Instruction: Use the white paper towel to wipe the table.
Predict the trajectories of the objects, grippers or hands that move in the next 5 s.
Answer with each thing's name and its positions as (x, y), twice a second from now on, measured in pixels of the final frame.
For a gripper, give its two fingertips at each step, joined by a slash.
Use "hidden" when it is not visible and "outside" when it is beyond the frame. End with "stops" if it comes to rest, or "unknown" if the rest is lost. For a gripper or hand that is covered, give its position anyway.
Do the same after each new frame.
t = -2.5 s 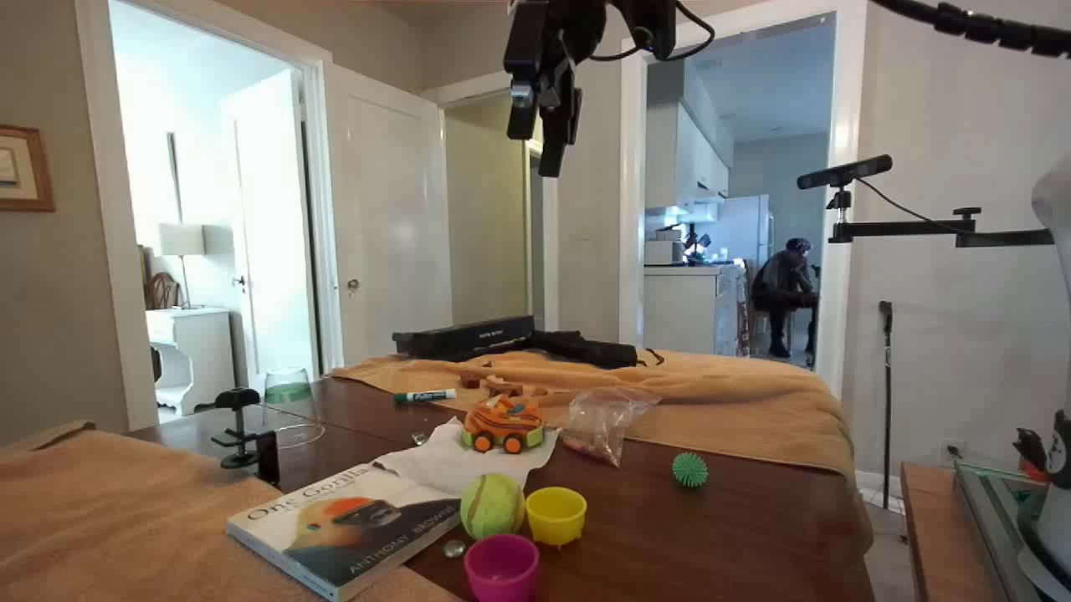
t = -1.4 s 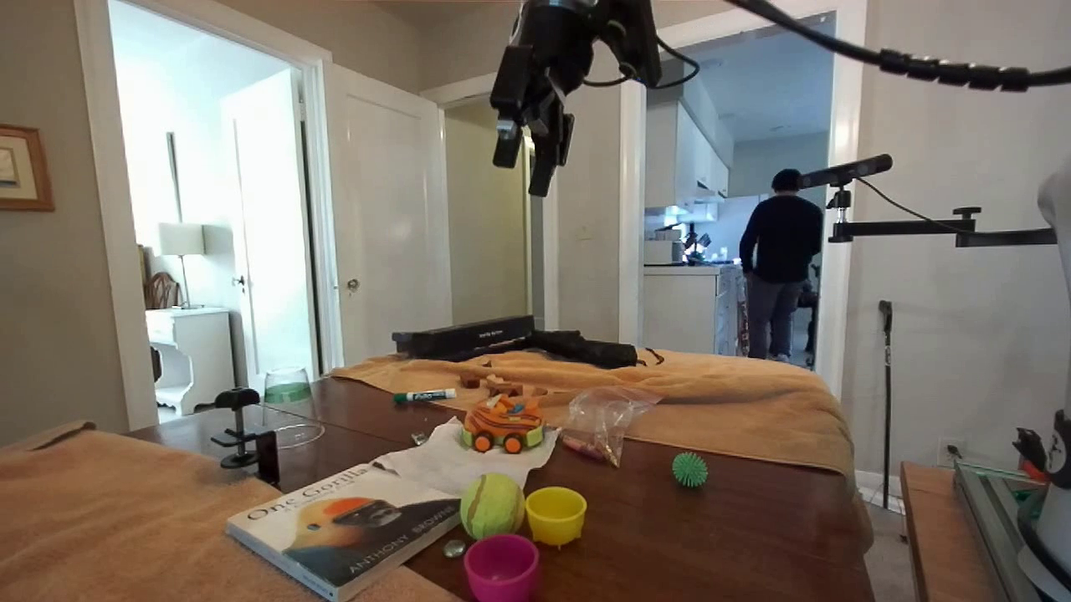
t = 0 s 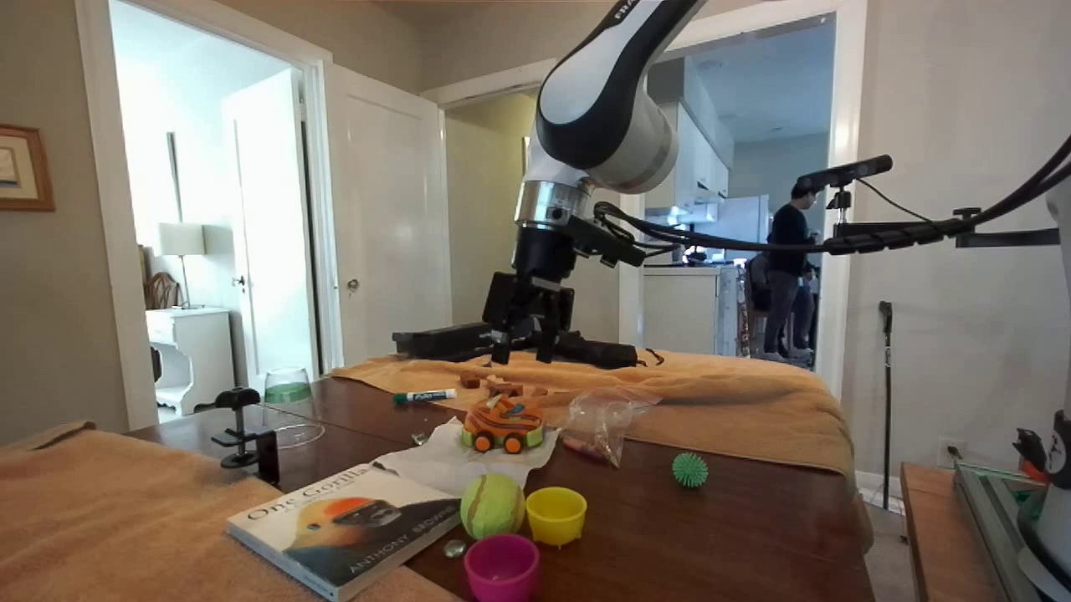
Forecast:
white paper towel: (467, 458) (467, 458) (467, 458) (467, 458) (467, 458) (462, 455) (450, 461) (431, 460) (419, 438) (415, 407) (431, 358)
orange toy car: (504, 425) (504, 425) (504, 425) (504, 425) (504, 425) (504, 425) (495, 432) (483, 440) (475, 442) (469, 443) (464, 445)
gripper: (541, 361)/(500, 363) (544, 378)/(500, 381) (539, 414)/(488, 419) (531, 443)/(475, 455) (511, 461)/(462, 476) (487, 464)/(466, 472) (464, 477)/(463, 478) (444, 468)/(443, 469) (437, 414)/(436, 414) (433, 365)/(433, 365) (445, 314)/(445, 314)

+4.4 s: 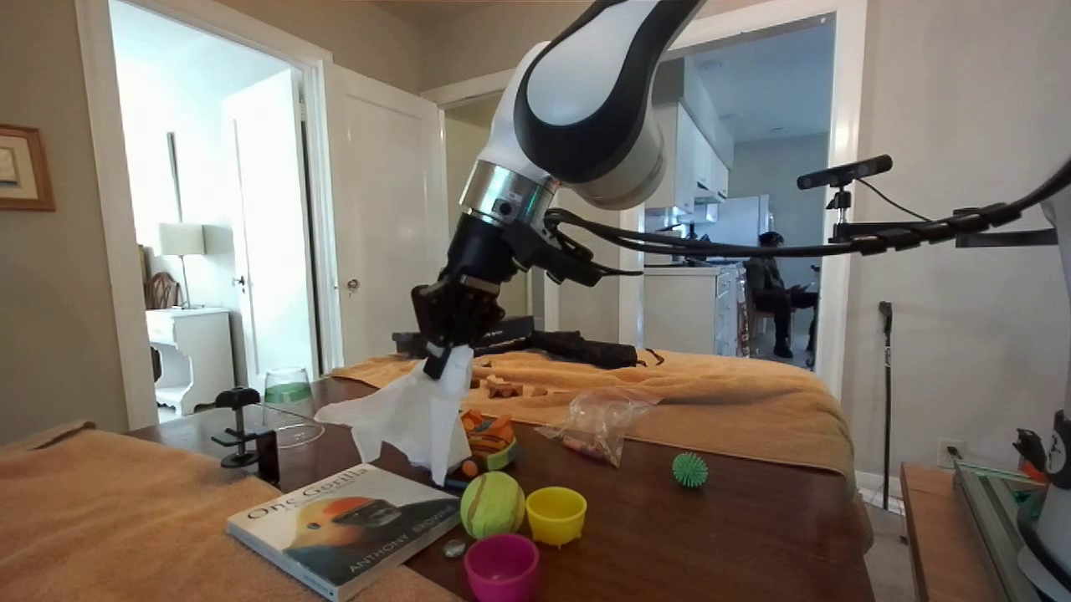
white paper towel: (412, 416) (427, 368) (452, 328) (501, 344) (511, 389) (507, 400) (502, 405) (491, 409) (462, 406) (438, 408) (433, 409)
gripper: (432, 375)/(431, 375) (445, 323)/(444, 323) (461, 291)/(460, 291) (512, 320)/(512, 320) (509, 372)/(508, 372) (497, 383)/(496, 384) (490, 401)/(489, 401) (463, 421)/(462, 421) (431, 423)/(430, 423) (405, 423)/(404, 423) (442, 408)/(442, 408)

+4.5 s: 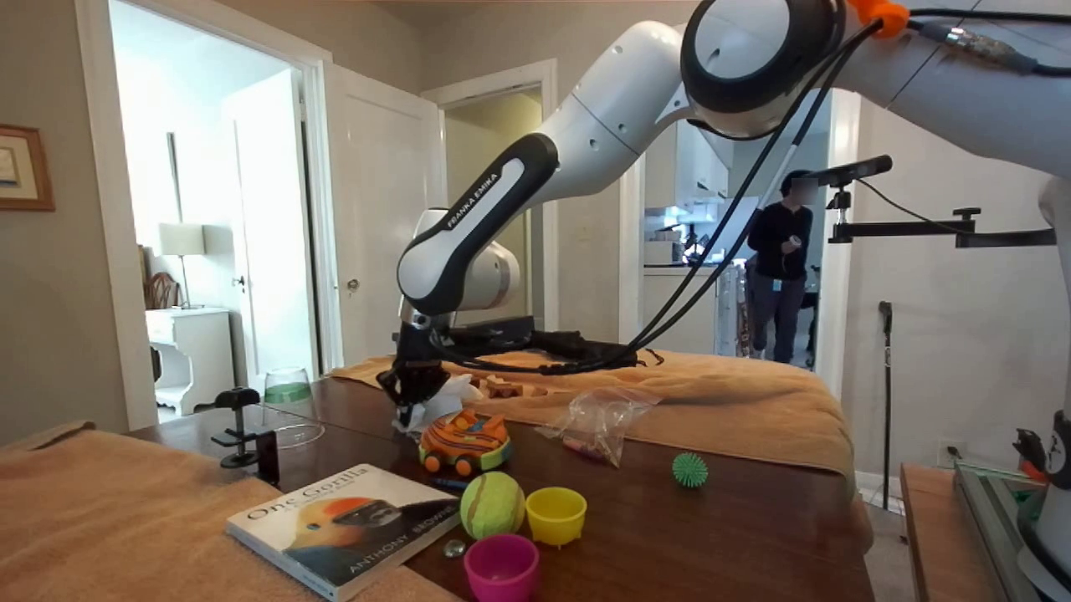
white paper towel: (437, 408) (433, 409) (430, 410) (430, 410) (444, 406) (455, 405) (438, 406) (448, 406) (469, 401) (452, 405) (435, 408)
gripper: (406, 423)/(405, 423) (444, 407)/(443, 408) (430, 413)/(429, 414) (395, 429)/(395, 429) (418, 419)/(417, 419) (432, 413)/(431, 413) (408, 422)/(407, 422) (419, 417)/(419, 417) (448, 409)/(447, 409) (421, 422)/(421, 422) (411, 426)/(411, 426)

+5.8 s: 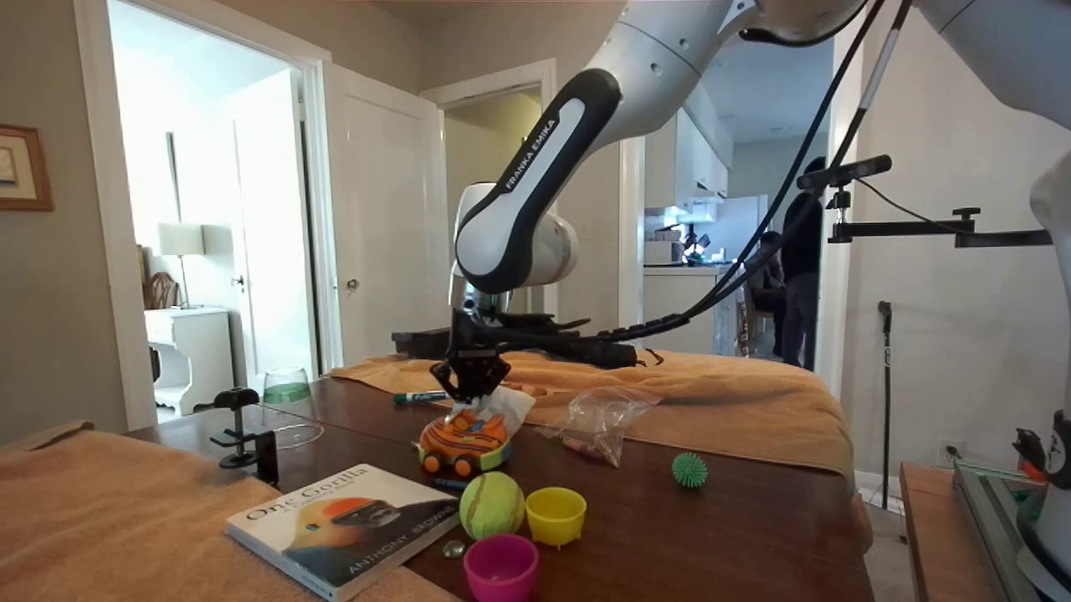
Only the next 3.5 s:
white paper towel: (494, 415) (505, 410) (527, 414) (563, 435) (576, 451) stops
gripper: (467, 420)/(466, 420) (486, 393)/(485, 393) (519, 390)/(518, 390) (563, 411)/(562, 411) (558, 440)/(557, 440) (568, 479)/(568, 479) (571, 477)/(559, 483) (561, 436)/(528, 451)

